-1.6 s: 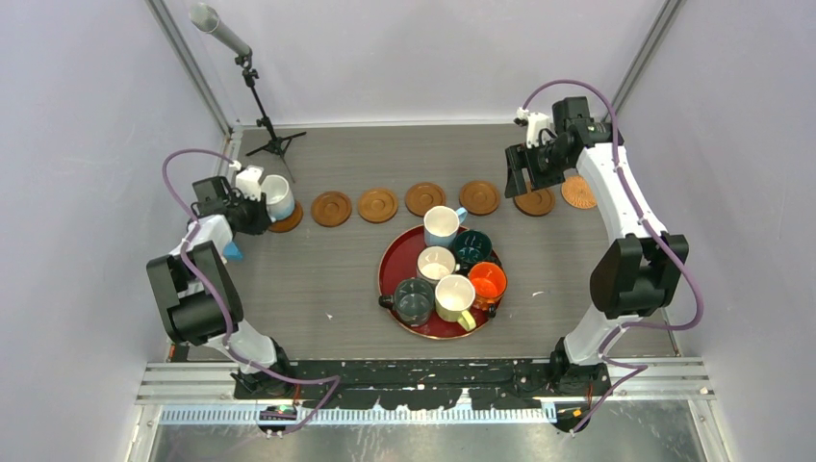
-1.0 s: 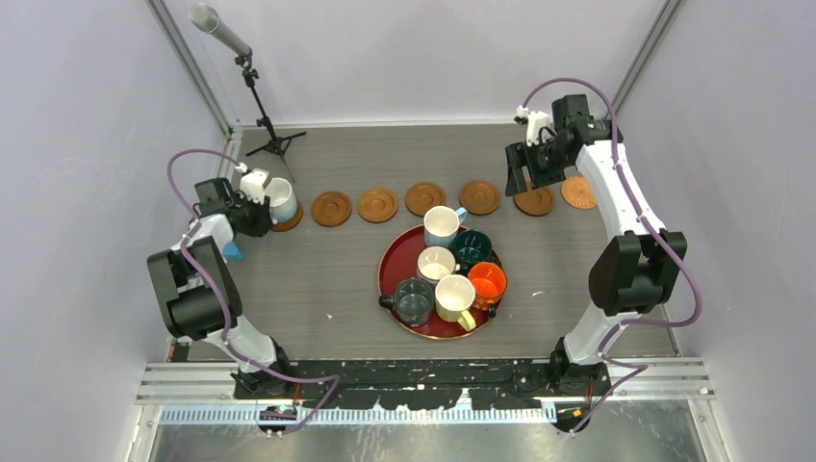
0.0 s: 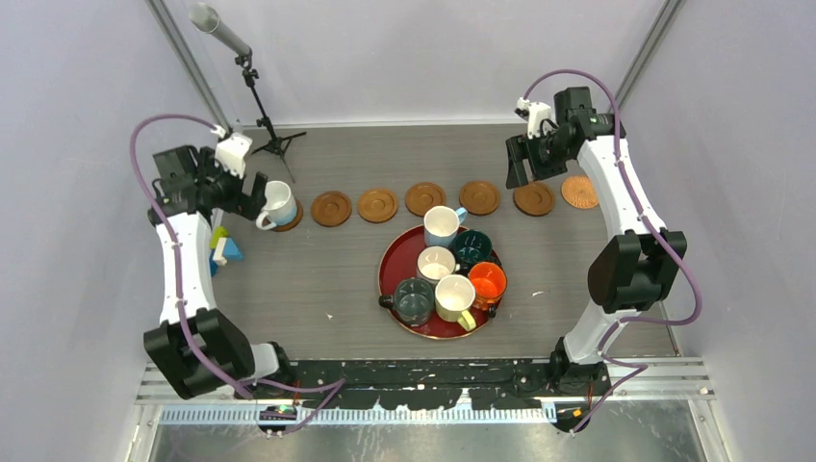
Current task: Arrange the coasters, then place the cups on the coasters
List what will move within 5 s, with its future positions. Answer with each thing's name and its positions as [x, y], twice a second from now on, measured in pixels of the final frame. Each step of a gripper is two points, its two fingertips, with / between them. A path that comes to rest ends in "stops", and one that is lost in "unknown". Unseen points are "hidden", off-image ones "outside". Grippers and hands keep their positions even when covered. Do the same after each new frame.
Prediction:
dark grey mug: [412, 301] [412, 301] [412, 301] [412, 301] [408, 295] [395, 269] [357, 179] [334, 183] [328, 192] stops
robot's left gripper: [232, 183]/[267, 200] [315, 203]/[336, 233] [369, 275]/[377, 312] [389, 289]/[391, 310] [388, 302]/[389, 308] [377, 283]/[379, 289] [338, 197]/[343, 200] [321, 200]/[327, 202] [318, 210]/[323, 211] [320, 212]/[325, 213] [321, 216]/[326, 217]

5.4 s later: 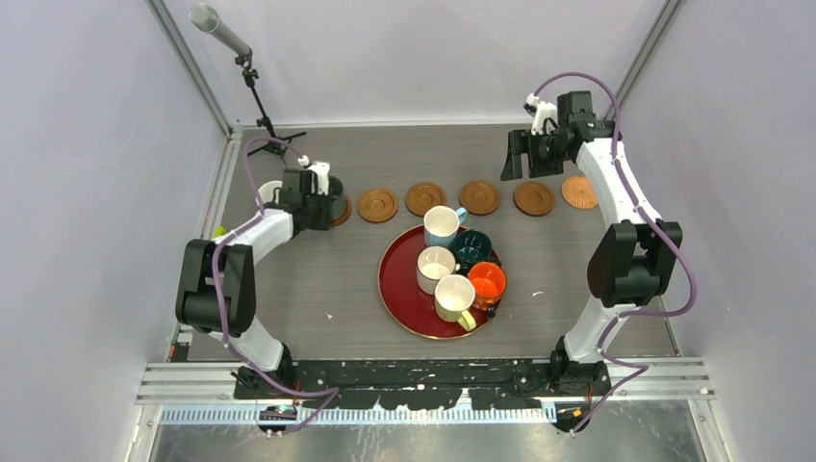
light blue mug: [442, 226] [442, 226] [442, 226] [442, 226] [442, 226] [441, 226] [439, 226] [439, 227] [437, 227] [434, 224] [433, 196]
robot's left gripper: [318, 219]/[329, 221] [299, 220]/[334, 225] [309, 202]/[344, 216] [354, 220]/[381, 244] [347, 220]/[375, 244] [340, 219]/[368, 242] stops
robot's right gripper: [503, 178]/[529, 175] [503, 178]/[529, 175] [502, 182]/[527, 178] [483, 201]/[498, 184] [467, 223]/[469, 202] [460, 225]/[458, 207] [458, 225]/[455, 211] [457, 225]/[454, 216] [456, 226]/[454, 219] [454, 226]/[453, 222] [456, 208]/[456, 203]

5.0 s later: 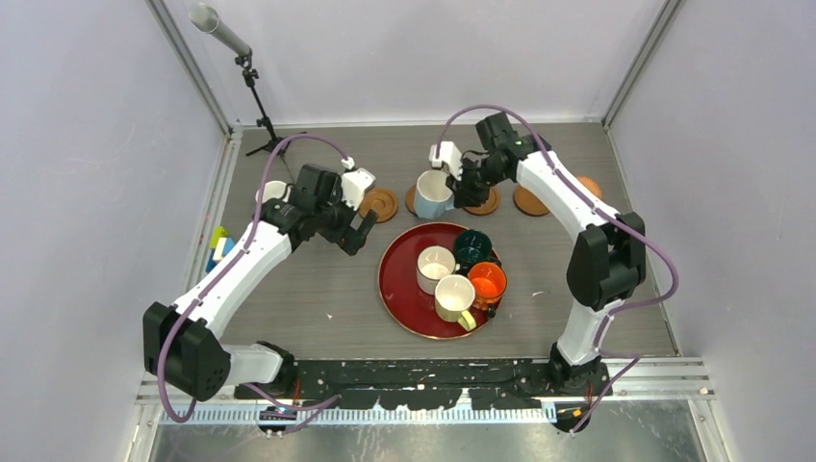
light blue mug: [433, 194] [503, 152] [581, 154] [590, 164] [587, 164] [587, 167] [588, 172] [588, 177] stops
robot's left gripper: [334, 219]/[364, 242] [337, 192]/[369, 213] stops
robot's right gripper: [457, 204]/[457, 199] [528, 165]/[533, 164] [589, 175]/[595, 176] [588, 190]/[594, 191] [585, 184]/[591, 185] [585, 189]/[590, 190] [584, 193]/[590, 194] [585, 197]/[591, 198] [588, 190]/[594, 191] [588, 198]/[594, 200] [588, 203]/[593, 204]

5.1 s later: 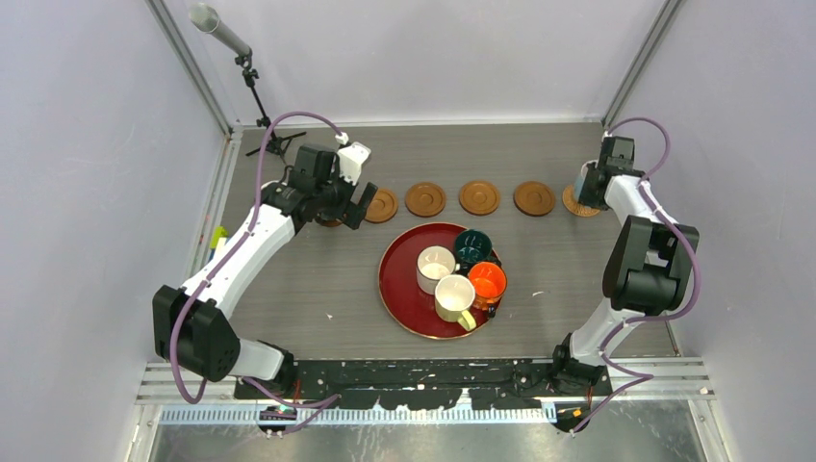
dark green mug: [472, 249] [472, 249] [472, 249] [472, 249] [472, 249] [471, 248] [470, 247] [471, 240] [474, 233] [503, 188] [524, 176]
robot's right gripper: [587, 204]/[593, 205] [579, 200]/[598, 205] [574, 196]/[604, 201] [530, 217]/[552, 205] [506, 263]/[517, 246] [500, 267]/[508, 252] [494, 263]/[501, 250] [491, 259]/[494, 254] [494, 252]/[497, 249] [512, 210]/[517, 209] [544, 192]/[549, 193]

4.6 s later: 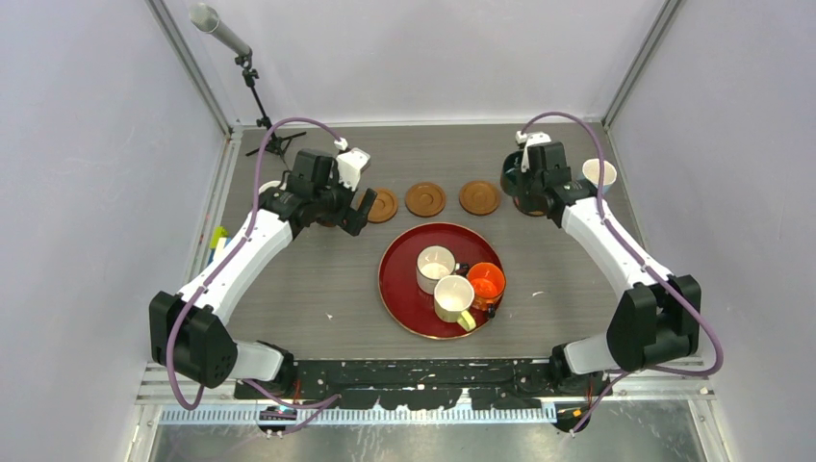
dark green mug: [518, 174] [526, 177] [534, 181] [539, 184] stops
robot's right gripper: [524, 200]/[529, 199] [547, 196]/[552, 197] [538, 201]/[543, 202] [536, 202]/[540, 204] [534, 204]/[539, 205] [534, 206]/[539, 207] [528, 201]/[547, 205] [514, 195]/[541, 191] [467, 237]/[476, 218] [462, 264]/[467, 245] [460, 274]/[464, 256]

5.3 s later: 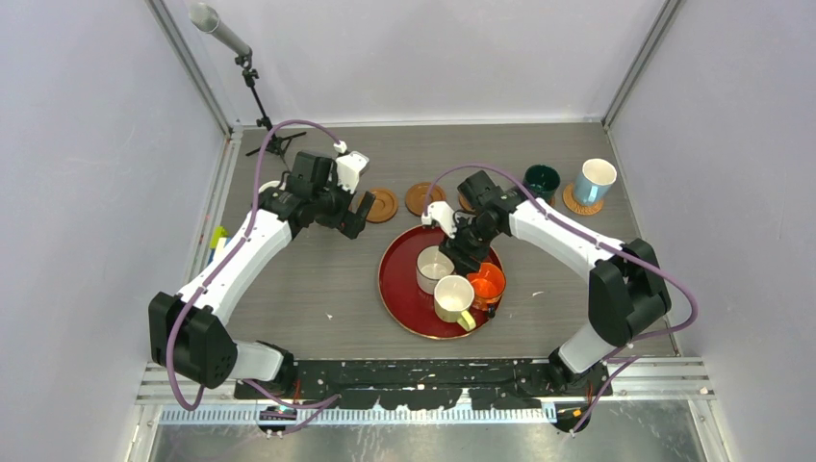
white mug with black rim: [436, 268] [432, 267] [432, 260] [439, 242] [433, 235] [428, 238] [428, 238] [432, 227] [445, 194] [491, 167] [500, 171]
robot's right gripper: [458, 272]/[462, 256] [456, 273]/[458, 261] [455, 265]/[456, 260] [455, 247]/[458, 242] [446, 242]/[449, 238] [445, 247]/[447, 243] [444, 255]/[449, 248] [447, 251]/[450, 248] [452, 215]/[456, 212] [499, 187]/[504, 187] [492, 194]/[497, 194]

